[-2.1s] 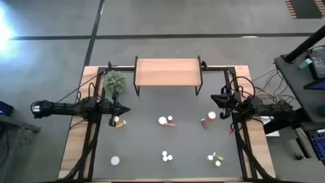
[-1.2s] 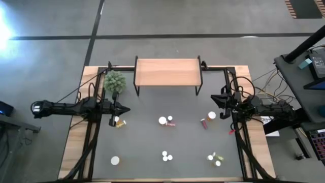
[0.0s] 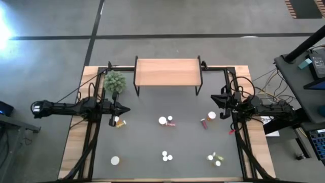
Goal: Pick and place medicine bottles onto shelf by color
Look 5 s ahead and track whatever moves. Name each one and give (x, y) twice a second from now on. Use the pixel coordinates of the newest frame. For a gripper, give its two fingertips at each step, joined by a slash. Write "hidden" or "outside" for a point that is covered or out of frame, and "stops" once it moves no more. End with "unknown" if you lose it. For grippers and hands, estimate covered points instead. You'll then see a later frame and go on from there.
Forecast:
robot's right gripper: (206, 98)/(206, 98) (206, 98)/(206, 98) (207, 97)/(207, 97) (211, 94)/(211, 94) (211, 89)/(211, 89) (206, 85)/(208, 82) (216, 94)/(221, 91) (214, 104)/(219, 101) (213, 109)/(218, 106) (210, 112)/(217, 110) (207, 115)/(218, 112)

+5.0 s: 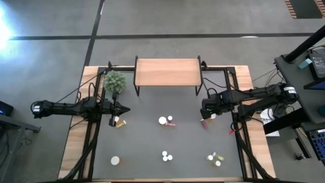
robot's right gripper: (207, 115)/(218, 112) (208, 117)/(218, 114) (207, 117)/(215, 115) (206, 117)/(213, 115) (208, 117)/(214, 115) (208, 117)/(214, 115) (206, 115)/(212, 113) (208, 115)/(214, 113) (208, 116)/(213, 113) (207, 115)/(212, 113) (200, 107)/(205, 105)

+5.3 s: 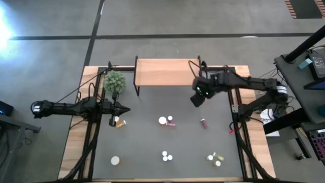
orange bottle with white cap: hidden (193, 81) (190, 69) (189, 66) (190, 63) stops
robot's right gripper: (198, 97)/(203, 93) (190, 79)/(194, 75) (186, 68)/(191, 64) (185, 66)/(190, 62) (186, 62)/(191, 59) (187, 61)/(192, 58) (187, 61)/(194, 57) (192, 64)/(200, 59) (202, 84)/(211, 81) (206, 111)/(216, 109) (206, 119)/(214, 116)

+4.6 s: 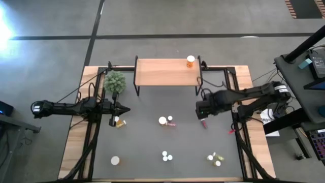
slim pink bottle with white cap: (204, 124) (204, 124) (204, 124) hidden hidden hidden hidden (184, 105) (178, 102) (169, 98) (169, 96)
robot's left gripper: (131, 111)/(131, 111) (131, 111)/(131, 111) (131, 111)/(131, 111) (131, 111)/(131, 111) (131, 111)/(131, 111) (131, 111)/(131, 111) (131, 111)/(131, 111) (131, 111)/(131, 111) (124, 103)/(124, 103) (104, 83)/(104, 83) (115, 82)/(115, 82)
robot's right gripper: (205, 114)/(214, 111) (206, 120)/(214, 116) (204, 123)/(211, 119) (202, 124)/(208, 121) (202, 124)/(205, 122) (201, 123)/(203, 122) (200, 123)/(202, 122) (185, 110)/(186, 108) (175, 99)/(177, 98) (165, 96)/(167, 95) (166, 95)/(168, 94)

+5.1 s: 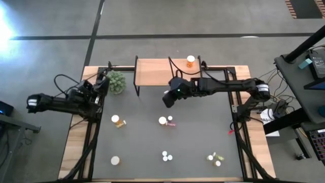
slim pink bottle with white cap: (169, 96) (170, 95) (168, 92) (166, 89) (163, 85) (159, 82) (155, 84) (153, 85) (153, 85) (155, 86) (157, 90)
robot's left gripper: (115, 80)/(115, 80) (131, 81)/(131, 81) (149, 80)/(149, 80) (154, 81)/(154, 81) (155, 85)/(157, 87) (155, 82)/(157, 86) (156, 82)/(157, 86) (156, 83)/(157, 87) (157, 84)/(157, 87) (157, 84)/(157, 87) (163, 100)/(163, 101)
robot's right gripper: (166, 95)/(168, 93) (167, 93)/(169, 91) (166, 91)/(167, 90) (164, 88)/(165, 86) (161, 84)/(163, 82) (157, 80)/(158, 77) (153, 82)/(154, 80) (151, 84)/(152, 81) (152, 84)/(152, 82) (158, 88)/(160, 82) (167, 90)/(169, 84)

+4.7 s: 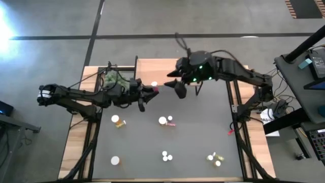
slim pink bottle with white cap: (155, 87) (159, 93) (162, 98) (165, 104) (165, 104) (165, 100) (172, 93) hidden hidden hidden hidden
robot's left gripper: (159, 90)/(159, 92) (165, 109)/(164, 111) (166, 111)/(166, 113) (167, 108)/(166, 109) (167, 108)/(166, 109) (167, 103)/(167, 105) (167, 96)/(167, 99) (162, 89)/(161, 91) (152, 84)/(150, 87) stops
robot's right gripper: (165, 83)/(167, 76) (166, 97)/(168, 91) (165, 106)/(166, 100) (165, 106)/(166, 101) (165, 104)/(166, 102) (165, 100)/(166, 98) (171, 93)/(172, 91) (185, 76)/(186, 73) (188, 74)/(190, 72) (190, 74)/(192, 72) (190, 71)/(193, 69)

